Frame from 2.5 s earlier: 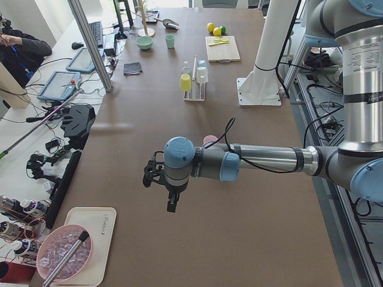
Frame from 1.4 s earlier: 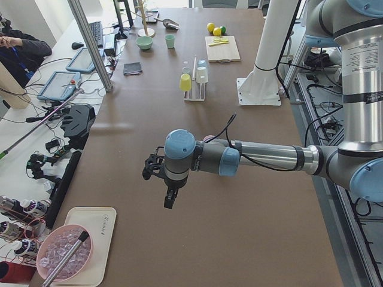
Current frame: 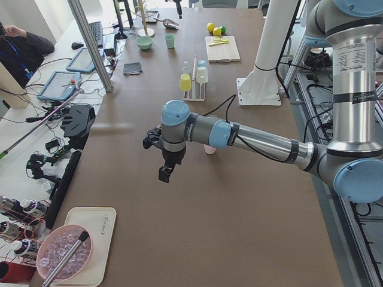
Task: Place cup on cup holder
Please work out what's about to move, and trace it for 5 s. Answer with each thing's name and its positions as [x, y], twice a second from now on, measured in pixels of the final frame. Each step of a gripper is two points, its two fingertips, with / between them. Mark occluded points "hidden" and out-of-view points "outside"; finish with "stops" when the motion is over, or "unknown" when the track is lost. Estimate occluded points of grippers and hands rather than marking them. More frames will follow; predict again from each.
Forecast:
robot's left gripper: [166, 180]/[178, 164] [162, 170]/[175, 156] [160, 159]/[175, 149] [161, 146]/[178, 140] [170, 131]/[187, 128] [176, 124]/[193, 122] [188, 129]/[204, 124] [195, 127]/[209, 121] [200, 127]/[214, 122] [199, 131]/[214, 126] [202, 135]/[217, 130]
robot's right gripper: [182, 20]/[180, 15] [179, 28]/[176, 23] [175, 34]/[172, 28] [173, 40]/[168, 34] [172, 41]/[166, 36] [172, 44]/[166, 39] [172, 44]/[165, 40] stops

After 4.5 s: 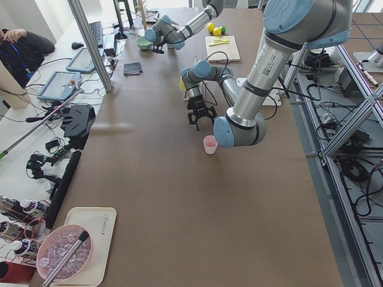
pink cup: [211, 145] [211, 145] [211, 145] [211, 145] [211, 145] [210, 146] [209, 146] [210, 146] [209, 145] [205, 142] [201, 139]
green cup: [170, 41] [170, 41] [170, 41] [170, 41] [170, 41] [170, 41] [170, 41] [170, 41] [168, 41] [163, 40] [157, 40]
robot's left gripper: [199, 131]/[214, 126] [202, 135]/[217, 130] [206, 140]/[221, 135] [205, 142]/[220, 138] [203, 144]/[218, 140] [201, 147]/[217, 144] [202, 151]/[217, 147] [203, 153]/[219, 149] [204, 155]/[219, 151] [206, 156]/[219, 153] [202, 150]/[214, 147]
robot's right gripper: [174, 43]/[164, 41] [174, 42]/[164, 41] [175, 41]/[165, 41] [175, 41]/[165, 41] [175, 40]/[165, 40] [176, 40]/[166, 40] [177, 40]/[167, 40] [177, 40]/[167, 41] [176, 40]/[168, 41] [170, 38]/[162, 38] [165, 37]/[157, 35]

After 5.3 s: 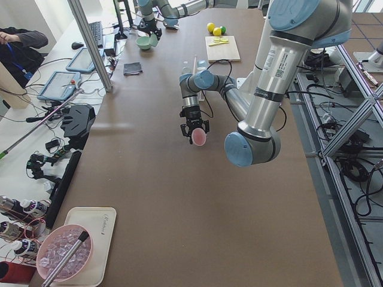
pink cup: [199, 137] [190, 124] [181, 111] [173, 100] [169, 94] [167, 78] [173, 65] [183, 54] [194, 44] [202, 55] [206, 62]
green cup: [154, 39] [153, 38] [152, 36] [150, 34] [149, 35] [158, 43] [166, 49] [172, 51] [179, 53] [182, 55] [185, 57]
robot's left gripper: [193, 145]/[205, 143] [180, 131]/[192, 130] [169, 111]/[182, 111] [163, 105]/[176, 105] [159, 96]/[170, 97] [157, 83]/[168, 82] [161, 59]/[172, 59] [176, 47]/[187, 47] [188, 51]/[199, 51] [197, 60]/[207, 59] [201, 64]/[211, 64]
robot's right gripper: [160, 40]/[153, 37] [156, 42]/[149, 39] [156, 39]/[150, 36] [155, 35]/[150, 33] [154, 36]/[149, 34] [163, 45]/[156, 45] [172, 51]/[163, 49] [179, 51]/[169, 50] [186, 54]/[176, 52] [189, 55]/[180, 54] [191, 58]/[181, 56]

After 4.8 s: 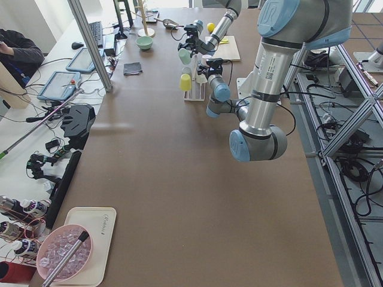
pink cup: [206, 61] [205, 63] [203, 65] [203, 65] [203, 65] [203, 66] [203, 69] [202, 77] hidden hidden hidden
green cup: [184, 56] [186, 57] [187, 58] [186, 62] [186, 65] [186, 66] [186, 66] [186, 66] hidden hidden hidden
robot's left gripper: [200, 63]/[210, 62] [200, 65]/[210, 64] [196, 67]/[206, 66] [196, 68]/[206, 67] [197, 67]/[207, 66] [197, 67]/[207, 66] [195, 68]/[209, 67] [194, 67]/[208, 66] [187, 69]/[200, 68] [176, 74]/[190, 71] [163, 85]/[176, 83]
robot's right gripper: [190, 57]/[181, 55] [192, 59]/[182, 57] [192, 58]/[183, 57] [194, 57]/[182, 56] [193, 55]/[181, 53] [188, 48]/[176, 48] [182, 37]/[172, 38] [180, 37]/[173, 38] [172, 30]/[169, 29] [169, 19]/[170, 15] [173, 10]/[175, 5]

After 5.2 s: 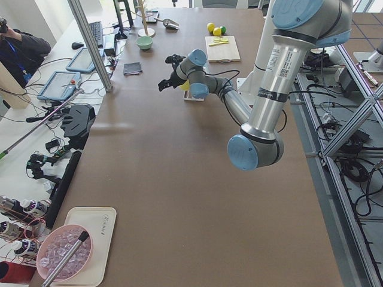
robot's left gripper: [160, 91]/[173, 88] [155, 110]/[167, 107] [156, 126]/[167, 120] [160, 151]/[166, 137] [170, 192]/[174, 172] [179, 218]/[183, 197] [183, 215]/[186, 194] [184, 214]/[186, 193] stops
robot's right gripper: [176, 7]/[178, 3] [186, 3]/outside [191, 2]/outside [192, 1]/outside [192, 1]/outside [192, 1]/outside [192, 1]/outside [192, 2]/outside [191, 2]/outside [189, 1]/outside outside

